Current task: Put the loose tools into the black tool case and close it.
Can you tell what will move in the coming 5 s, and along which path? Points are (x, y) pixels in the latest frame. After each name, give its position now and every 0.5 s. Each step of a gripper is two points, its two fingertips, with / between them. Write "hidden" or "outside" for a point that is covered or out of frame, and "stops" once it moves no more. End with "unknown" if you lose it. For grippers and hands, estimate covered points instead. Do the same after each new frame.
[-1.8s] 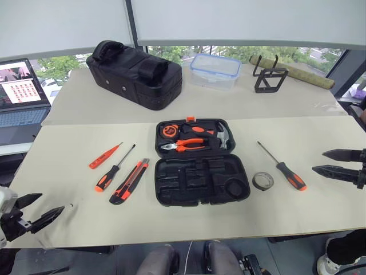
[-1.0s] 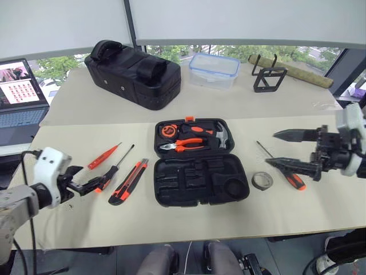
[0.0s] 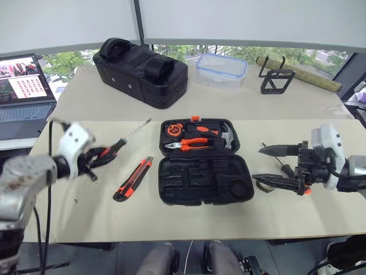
black and orange screwdriver: (120, 144) (170, 157) (190, 162) stops
black and orange screwdriver: (287, 170) (287, 170) (287, 170) (287, 170) (287, 170) (287, 170) (287, 170) (287, 170) (287, 170) (286, 168) (244, 163)
left gripper: (106, 148)/(117, 155) (157, 157)/(160, 164) (179, 161)/(179, 169) (187, 159)/(187, 165) (195, 158)/(193, 162) (195, 154)/(194, 157) (191, 149)/(190, 156) (181, 141)/(179, 158) (174, 150)/(172, 177) (170, 159)/(168, 190) (167, 160)/(166, 191)
right gripper: (258, 151)/(252, 176) (260, 155)/(251, 180) (260, 154)/(250, 179) (258, 152)/(249, 178) (260, 155)/(250, 180) (267, 158)/(255, 182) (277, 163)/(263, 184) (300, 171)/(282, 187) (307, 175)/(287, 186) (302, 176)/(288, 182) (260, 164)/(255, 172)

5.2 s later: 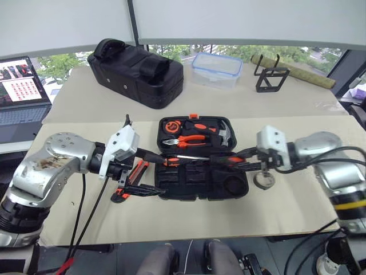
black and orange screwdriver: (217, 160) (215, 165) stops
orange voltage tester pen: hidden hidden hidden hidden hidden (107, 154) (107, 154) (104, 153) (135, 157) (179, 168) (182, 169)
left gripper: (166, 161)/(166, 191) (165, 159)/(164, 189) (166, 156)/(166, 184) (166, 155)/(166, 183) (152, 152)/(157, 179) (81, 158)/(97, 174) (91, 145)/(107, 159) (102, 147)/(109, 154) (135, 153)/(138, 159) (176, 164)/(178, 171) (182, 165)/(184, 172)
right gripper: (233, 156)/(231, 167) (230, 159)/(232, 170) (220, 143)/(216, 167) (209, 159)/(208, 168) (204, 160)/(204, 166) (225, 147)/(223, 170) (227, 142)/(222, 169) (230, 145)/(224, 173) (241, 147)/(233, 174) (246, 151)/(236, 177) (245, 150)/(235, 176)

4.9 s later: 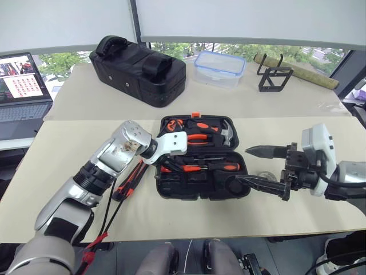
left gripper: (182, 164)/(184, 171) (182, 166)/(183, 173) (182, 160)/(181, 173) (183, 164)/(182, 171) (184, 161)/(183, 164) (183, 165)/(182, 168) (182, 166)/(181, 168) (183, 162)/(182, 164) (178, 164)/(178, 166) (183, 165)/(182, 167) (181, 169)/(180, 172)
right gripper: (245, 151)/(235, 177) (244, 147)/(233, 173) (243, 146)/(232, 170) (241, 147)/(231, 170) (239, 149)/(229, 172) (238, 151)/(228, 174) stops

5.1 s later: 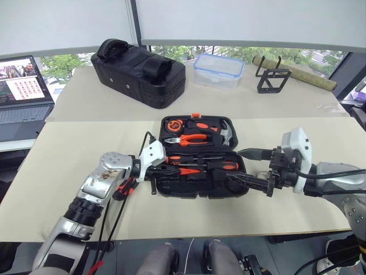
orange and black utility knife: (130, 180) (130, 180) (130, 180) (130, 180) (139, 179) (181, 174) (192, 183) (192, 187) stops
left gripper: (180, 170)/(180, 173) (125, 171)/(138, 182) (78, 176)/(100, 190) (122, 179)/(139, 193) (131, 179)/(143, 188) (167, 170)/(172, 183) (180, 177)/(183, 190) (178, 168)/(185, 193) (188, 182)/(187, 185) (189, 182)/(188, 185) (189, 177)/(188, 181)
right gripper: (237, 153)/(226, 175) (226, 146)/(221, 170) (217, 144)/(214, 170) (214, 149)/(210, 176) (216, 153)/(212, 181) (228, 158)/(222, 185) (235, 159)/(226, 185) (237, 158)/(227, 183) (237, 159)/(227, 184) (238, 165)/(229, 190) (245, 165)/(233, 188)

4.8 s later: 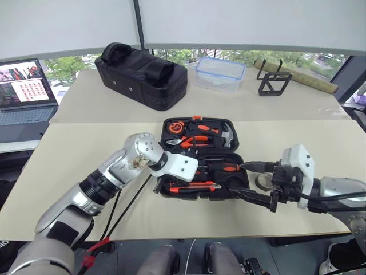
black tool case: (201, 158) (201, 158) (201, 158) (201, 158) (201, 158) (201, 158) (201, 158) (201, 158) (201, 163) (202, 172) (202, 176)
black and orange screwdriver: (190, 160) (190, 160) (190, 160) (190, 160) (190, 160) (190, 160) (190, 160) (190, 160) (188, 165) (187, 173) (187, 178)
black and orange screwdriver: (213, 166) (213, 166) (213, 166) (213, 166) (213, 166) (213, 166) (213, 166) (213, 166) (214, 171) (214, 179) (214, 183)
orange voltage tester pen: (181, 171) (181, 171) (181, 171) (181, 171) (181, 171) (181, 171) (181, 171) (182, 172) (181, 178) (181, 188) (181, 193)
orange and black utility knife: (192, 187) (192, 187) (192, 187) (192, 187) (192, 187) (192, 187) (192, 187) (192, 187) (191, 194) (192, 203) (192, 209)
roll of tape: (264, 181) (264, 181) (264, 181) (266, 182) (248, 172) (238, 181) (234, 185) (236, 185) (238, 190) (239, 198) (241, 202)
left gripper: (189, 183)/(188, 186) (189, 169)/(188, 173) (172, 155)/(164, 182) (173, 152)/(169, 180) (173, 153)/(170, 182) (172, 154)/(169, 183) (153, 158)/(153, 175) (150, 163)/(151, 168) (150, 169)/(152, 173) (137, 167)/(143, 174) (148, 153)/(157, 159)
right gripper: (240, 166)/(229, 190) (252, 163)/(240, 187) (277, 168)/(265, 190) (261, 183)/(255, 189) (243, 174)/(236, 179) (235, 178)/(231, 194) (252, 166)/(249, 175) (253, 159)/(252, 162) (250, 166)/(249, 171) (264, 167)/(258, 176) (257, 146)/(245, 154)

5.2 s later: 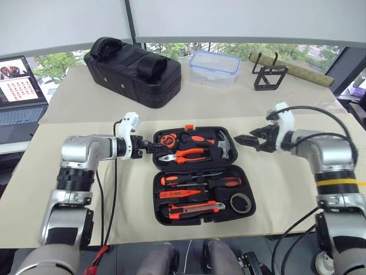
black tool case: (201, 176) (201, 176) (200, 167) (200, 144) (199, 157) (198, 158) (197, 157) (198, 152) (196, 153) (194, 165) (196, 179)
black and orange screwdriver: (186, 178) (186, 178) (186, 172) (187, 155) (185, 167) (184, 168) (183, 167) (184, 163) (184, 162) (181, 166) hidden
black and orange screwdriver: (214, 183) (214, 183) (213, 177) (212, 162) (210, 175) (208, 176) (209, 175) (210, 170) (208, 169) (204, 173) hidden
orange voltage tester pen: (181, 194) (180, 193) (180, 186) (181, 168) (178, 180) (176, 180) (175, 178) (176, 173) (176, 174) (172, 178) hidden
orange and black utility knife: (192, 210) (192, 210) (191, 202) (191, 184) (186, 196) (184, 197) (183, 194) (184, 188) (183, 190) (180, 194) hidden
roll of tape: (241, 203) (240, 202) (238, 195) (235, 179) (232, 196) (231, 197) (231, 194) (232, 188) (229, 190) (225, 194) hidden
left gripper: (158, 144)/(168, 148) (158, 147)/(168, 151) (159, 139)/(161, 143) (159, 119)/(162, 123) (155, 129)/(159, 134) (151, 130)/(154, 135) (152, 126)/(154, 130) (155, 122)/(156, 126) (151, 125)/(153, 128) (133, 135)/(139, 142) (102, 140)/(117, 153)
right gripper: (249, 132)/(234, 138) (233, 135)/(226, 139) (234, 128)/(229, 131) (240, 111)/(236, 114) (243, 126)/(241, 129) (244, 126)/(241, 129) (243, 125)/(241, 128) (244, 122)/(241, 124) (245, 124)/(242, 127) (245, 158)/(243, 165) (243, 213)/(242, 228)

